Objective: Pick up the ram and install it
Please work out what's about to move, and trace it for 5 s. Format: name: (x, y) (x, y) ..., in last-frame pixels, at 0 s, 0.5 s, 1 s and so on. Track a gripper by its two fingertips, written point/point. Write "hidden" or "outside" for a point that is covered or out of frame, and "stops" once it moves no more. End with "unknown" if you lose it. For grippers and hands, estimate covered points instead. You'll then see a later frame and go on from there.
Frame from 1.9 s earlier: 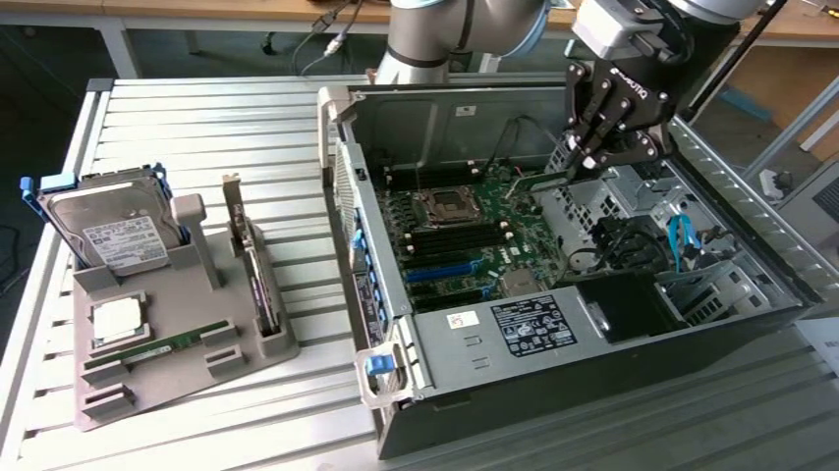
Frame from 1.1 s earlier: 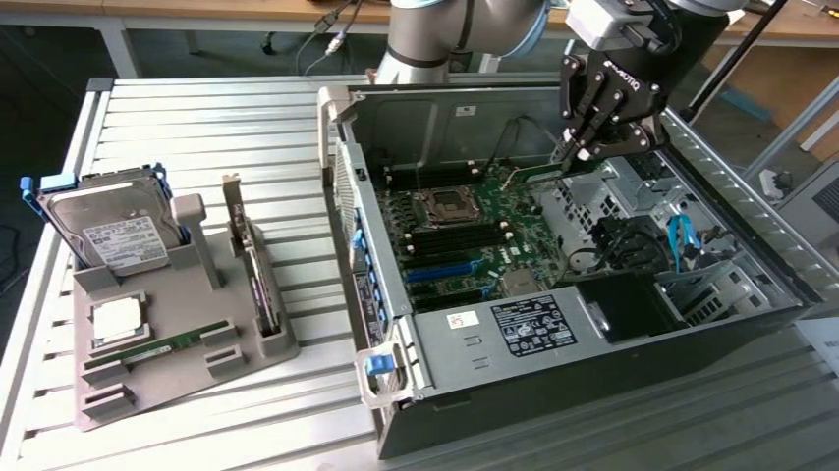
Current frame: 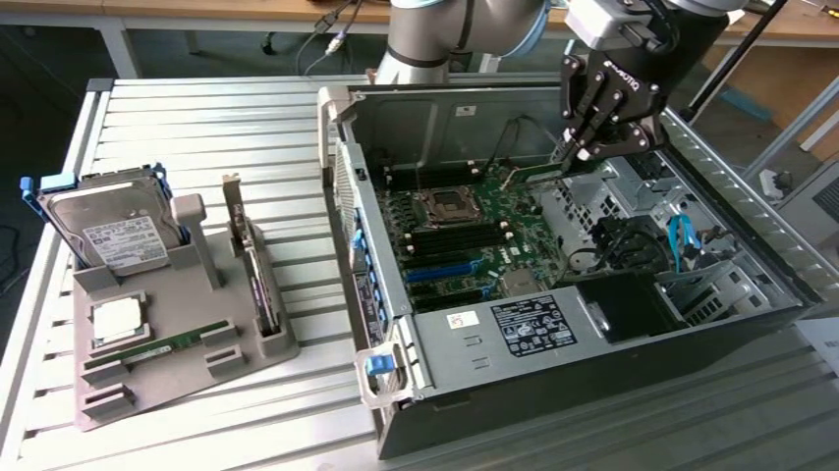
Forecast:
green RAM stick: (558, 171) (558, 170) (556, 170) (545, 171) (535, 175) (527, 180) (515, 188) (505, 195) (496, 203) (489, 208) (483, 212)
gripper: (573, 151)/(574, 154) (573, 152)/(574, 154) (573, 152)/(574, 154) (561, 154)/(562, 156) (547, 158)/(548, 160) (538, 164)/(539, 166) (526, 172)/(528, 175) (518, 179)/(519, 182) (510, 187)/(511, 189) (499, 192)/(500, 194) (493, 197)/(494, 199)

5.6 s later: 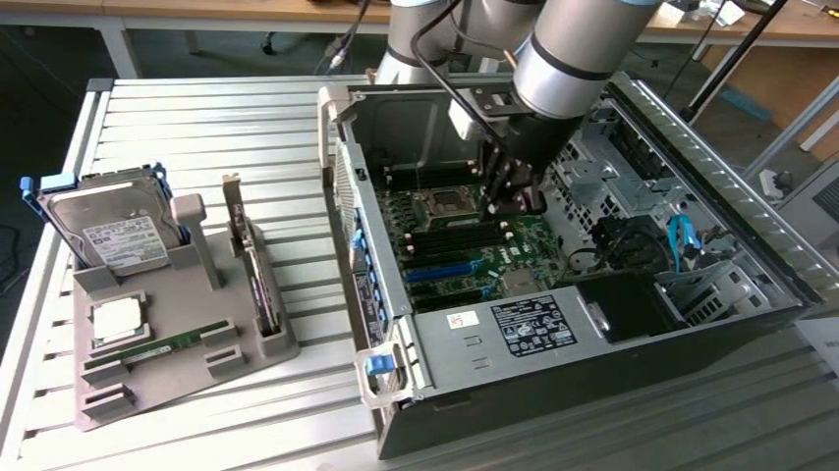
green RAM stick: (476, 217) (473, 223) (470, 226) (467, 228) (464, 232) stops
gripper: (489, 204)/(490, 206) (487, 209)/(488, 211) (484, 211)/(485, 213) (480, 212)/(481, 214) (478, 217)/(478, 219) stops

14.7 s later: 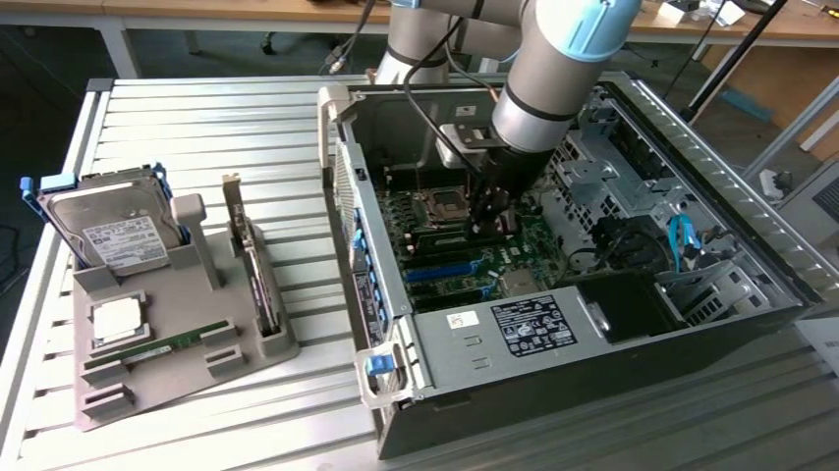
gripper: (479, 226)/(480, 227) (479, 226)/(480, 228) (479, 226)/(480, 228) (478, 223)/(481, 231) (477, 222)/(481, 232) (481, 213)/(485, 223) (484, 205)/(488, 215) stops

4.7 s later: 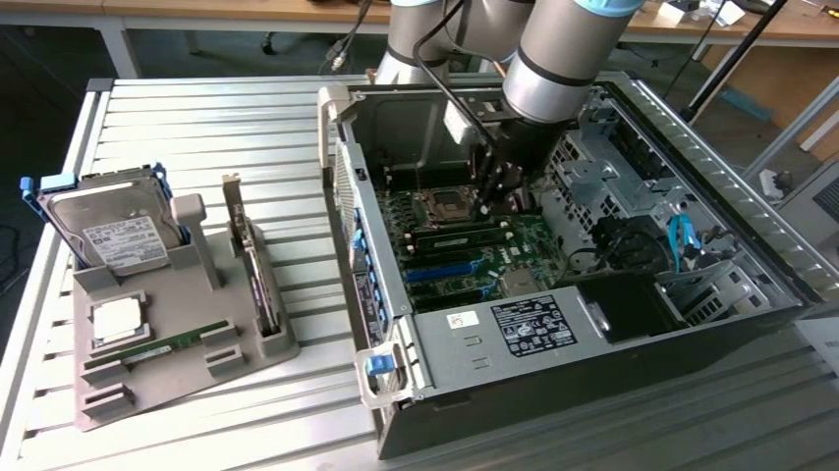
gripper: (486, 209)/(486, 209) (487, 209)/(487, 209) (492, 208)/(493, 209) (502, 207)/(502, 208) (508, 207)/(509, 207) stops

